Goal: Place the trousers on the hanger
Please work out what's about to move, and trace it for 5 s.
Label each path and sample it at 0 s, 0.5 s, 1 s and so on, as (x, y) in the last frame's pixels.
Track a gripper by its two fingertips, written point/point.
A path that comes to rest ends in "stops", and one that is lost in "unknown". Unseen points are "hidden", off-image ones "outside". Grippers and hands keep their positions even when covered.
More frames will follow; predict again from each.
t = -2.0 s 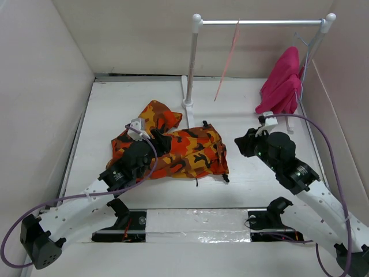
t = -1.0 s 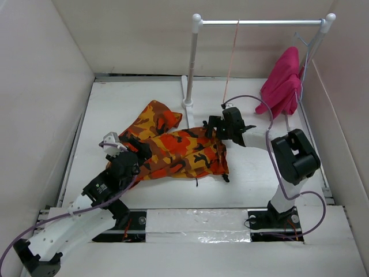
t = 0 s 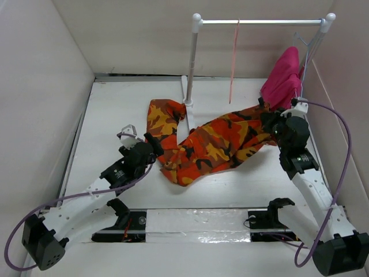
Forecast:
orange camouflage trousers: (206, 142) (208, 144) (204, 144) (161, 153) (203, 173) (205, 175) (203, 175) (202, 175) (202, 175) (203, 173) (205, 167)
robot's left gripper: (142, 151)/(159, 143) (157, 172)/(169, 170) (170, 163)/(172, 162) (112, 113)/(114, 112) (145, 95)/(155, 91) (164, 131)/(175, 129) (148, 123)/(151, 122) (121, 110)/(125, 109) (118, 114)/(123, 113) (122, 117)/(127, 116) (143, 132)/(150, 130)
robot's right gripper: (262, 113)/(262, 113) (266, 121)/(266, 121) (262, 122)/(262, 122) (189, 157)/(189, 157) (253, 126)/(253, 126) (269, 136)/(276, 140) (201, 147)/(201, 147) (136, 183)/(140, 173) (125, 191)/(128, 183) (126, 165)/(126, 165) (146, 88)/(152, 86)

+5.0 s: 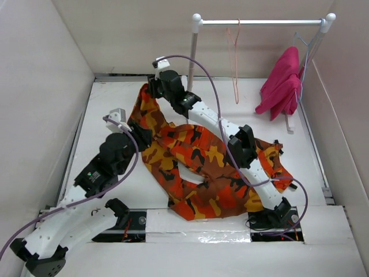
orange camouflage trousers: (205, 167) (204, 168) (203, 168) (203, 167) (198, 157) (202, 162) (203, 163) (196, 161) (196, 166) stops
robot's left gripper: (143, 132)/(151, 130) (140, 153)/(149, 148) (145, 145)/(147, 144) (135, 137)/(136, 136) (121, 124)/(123, 123) (108, 143)/(118, 136) (120, 134)/(131, 125) (109, 133)/(116, 123) (107, 144)/(113, 135) (106, 147)/(110, 142) (93, 107)/(94, 106)
robot's right gripper: (146, 88)/(152, 86) (167, 119)/(167, 119) (163, 143)/(171, 138) (168, 143)/(168, 143) (167, 139)/(167, 139) (168, 152)/(178, 146) (154, 156)/(165, 146) (153, 182)/(153, 182) (168, 204)/(169, 202) (173, 190)/(181, 179) (199, 170)/(208, 164)

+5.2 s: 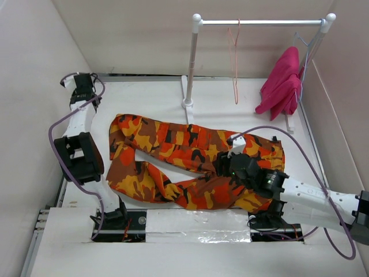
orange camouflage trousers: (196, 166) (196, 166) (196, 166) (196, 164) (196, 163) (197, 164) (197, 163) (198, 158) (199, 153) stops
robot's left gripper: (93, 106)/(94, 104) (108, 146)/(114, 141) (104, 138)/(105, 137) (80, 103)/(81, 102) (82, 96)/(83, 95) (91, 106)/(92, 105) (94, 108)/(95, 108) (90, 112)/(92, 111) (95, 110)/(96, 110) (93, 109)/(94, 109) (91, 118)/(93, 118)
robot's right gripper: (212, 162)/(221, 159) (214, 155)/(223, 152) (215, 156)/(224, 152) (223, 150)/(233, 149) (240, 142)/(252, 144) (268, 137)/(278, 146) (270, 139)/(270, 139) (284, 118)/(284, 118) (274, 112)/(283, 123) (238, 129)/(249, 133) (238, 124)/(251, 127)

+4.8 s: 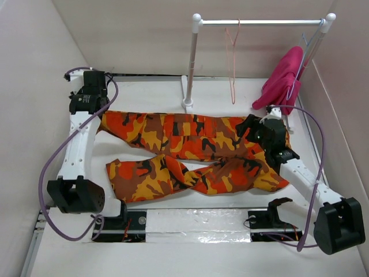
robot's left gripper: (84, 113)/(86, 112) (94, 115)/(96, 115) (93, 110)/(107, 106) (103, 111)/(105, 110) (99, 139)/(104, 133) (97, 133)/(103, 125) (99, 128)/(100, 126) (82, 110)/(83, 109) (66, 122)/(69, 120) (95, 106)/(101, 102) (127, 97)/(128, 96)
robot's right gripper: (236, 125)/(249, 128) (235, 124)/(248, 126) (204, 138)/(204, 138) (158, 151)/(161, 148) (143, 147)/(148, 142) (141, 147)/(146, 142) (144, 146)/(144, 146) (155, 137)/(155, 137) (141, 163)/(144, 158) (164, 132)/(164, 132) (150, 183)/(153, 176)

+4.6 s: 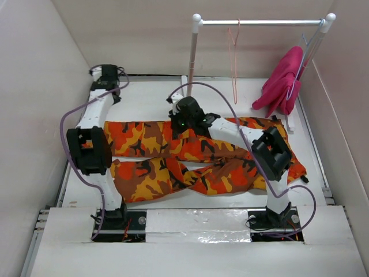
orange camouflage trousers: (194, 154) (194, 154) (194, 154) (197, 151) (200, 149) (200, 149) (200, 149) (200, 149) (200, 149) (197, 148) (195, 146)
robot's left gripper: (105, 106)/(110, 103) (123, 95)/(126, 94) (122, 110)/(125, 109) (125, 114)/(129, 112) (130, 120)/(135, 119) (144, 122)/(148, 121) (149, 153)/(157, 151) (148, 148)/(157, 146) (157, 146)/(164, 145) (153, 125)/(155, 124) (138, 92)/(140, 92)
robot's right gripper: (170, 129)/(170, 129) (146, 194)/(150, 183) (143, 197)/(146, 190) (147, 161)/(147, 161) (163, 123)/(163, 123) (168, 121)/(179, 115) (210, 123)/(210, 123) (202, 131)/(202, 131) (199, 135)/(199, 135) (196, 138)/(196, 138) (170, 159)/(174, 154)

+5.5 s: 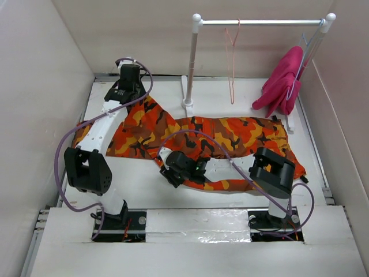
robot's left gripper: (139, 93)/(141, 92) (128, 95)/(130, 94) (105, 118)/(107, 117) (129, 125)/(131, 124) (106, 118)/(114, 107) (138, 131)/(148, 129) (138, 138)/(140, 138) (121, 119)/(123, 118) (133, 107)/(134, 105) (140, 109)/(148, 99) (117, 108)/(120, 102)
robot's right gripper: (169, 181)/(173, 176) (175, 184)/(175, 184) (207, 143)/(207, 143) (199, 126)/(199, 126) (190, 130)/(200, 126) (192, 135)/(192, 135) (195, 136)/(197, 135) (192, 138)/(197, 135) (187, 145)/(193, 140) (182, 150)/(187, 145) (184, 146)/(184, 146)

